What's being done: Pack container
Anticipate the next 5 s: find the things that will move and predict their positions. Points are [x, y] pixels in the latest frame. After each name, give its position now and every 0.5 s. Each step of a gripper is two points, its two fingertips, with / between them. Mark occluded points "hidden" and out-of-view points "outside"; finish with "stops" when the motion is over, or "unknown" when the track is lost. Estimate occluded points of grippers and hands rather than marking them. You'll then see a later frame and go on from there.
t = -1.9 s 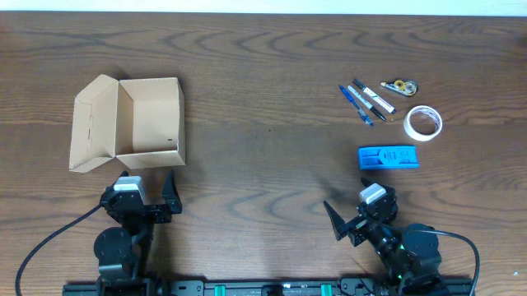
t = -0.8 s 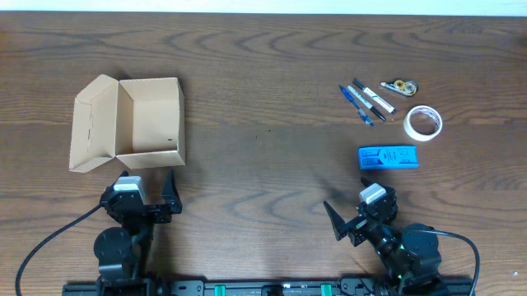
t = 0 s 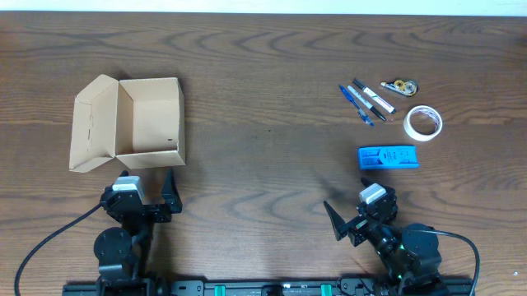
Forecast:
open cardboard box: [128, 123] [128, 123] [128, 123] [128, 123] [128, 123] [128, 123] [146, 113] [246, 115] [255, 126] [261, 132] [261, 132]
robot's left gripper: [129, 172]/[170, 170] [121, 164]/[164, 160] [119, 115]/[163, 113] [149, 111]/[187, 115] [157, 122]/[194, 125] [171, 130]/[189, 132] [196, 132]/[197, 132] [245, 156]/[245, 156] [251, 166]/[251, 167] [247, 139]/[252, 178] [208, 140]/[241, 172]

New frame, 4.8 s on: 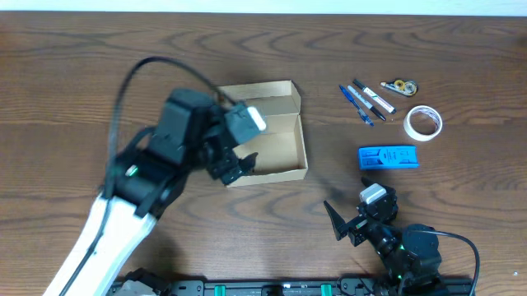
robot's left gripper: [230, 114]/[255, 153] [196, 170]/[230, 199] stops
robot's right gripper: [325, 202]/[360, 180] [325, 202]/[360, 180] [325, 202]/[360, 179] [316, 208]/[347, 183] [341, 165]/[381, 149] [360, 118]/[401, 109] [378, 104]/[418, 108] [387, 101]/[425, 109] [390, 92]/[426, 109] [397, 99]/[430, 117] [396, 109]/[423, 126]

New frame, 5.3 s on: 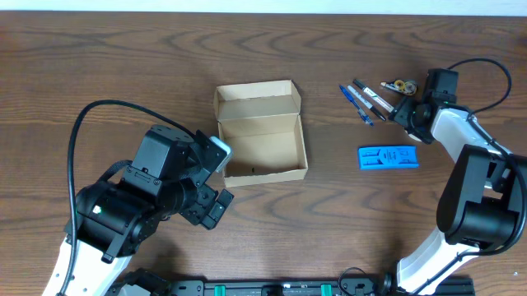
white tape roll: [423, 125] [422, 129] [424, 136] [436, 107] [360, 95] [303, 100] [283, 127] [280, 145] [280, 151] [281, 156] [281, 156]
robot's right gripper: [399, 114]/[420, 128] [403, 120]/[420, 131] [411, 127]/[412, 128] [421, 93]/[422, 93] [329, 65]/[329, 65] [271, 102]/[272, 102] [263, 129]/[264, 129] [263, 146]/[263, 146] [262, 149]/[263, 149] [257, 153]/[273, 149] [261, 140]/[278, 137]

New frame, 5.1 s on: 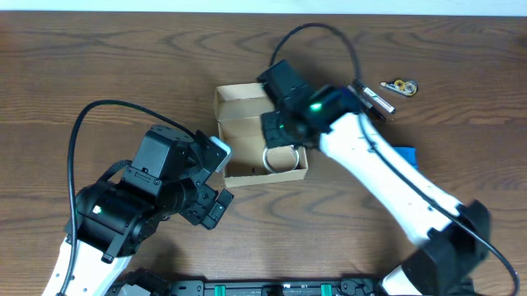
robot's left gripper: [196, 169]/[231, 198] [195, 172]/[229, 200] [188, 176]/[220, 211] [183, 169]/[214, 204] stops
robot's right gripper: [268, 133]/[288, 130] [324, 128]/[344, 127] [376, 138]/[396, 140] [380, 163]/[402, 168] [384, 144]/[419, 174] [384, 128]/[407, 165] [380, 142]/[391, 177] [380, 141]/[389, 174] [382, 140]/[391, 172] [383, 144]/[392, 173] [385, 147]/[394, 172]

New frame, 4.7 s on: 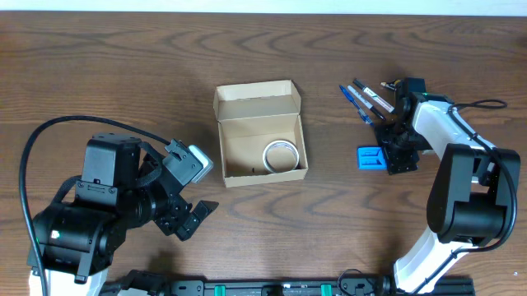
blue rectangular plastic eraser: [387, 158] [386, 157] [385, 155] [385, 155] [384, 153] [372, 115] [338, 95] [284, 99] [261, 111] [259, 134] [259, 140]
robot's right gripper: [383, 146]/[392, 173] [386, 145]/[394, 170] [387, 147]/[394, 166] [387, 148]/[394, 165] [385, 147]/[391, 163] [386, 110]/[395, 127] [328, 80]/[343, 95] [265, 93]/[285, 98] [248, 106]/[268, 99] [249, 138]/[262, 123] [249, 151]/[255, 132]

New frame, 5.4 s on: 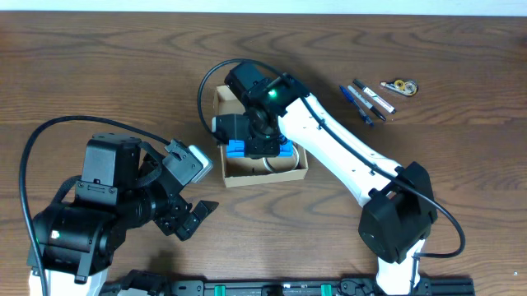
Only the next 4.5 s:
robot's right gripper: [254, 155]/[253, 135] [260, 142]/[256, 123] [260, 145]/[256, 126] [258, 144]/[254, 121] [255, 146]/[251, 125] [256, 128]/[258, 103] [306, 96]/[327, 74] [354, 74]/[397, 61] [348, 67]/[390, 56] [341, 82]/[374, 73]

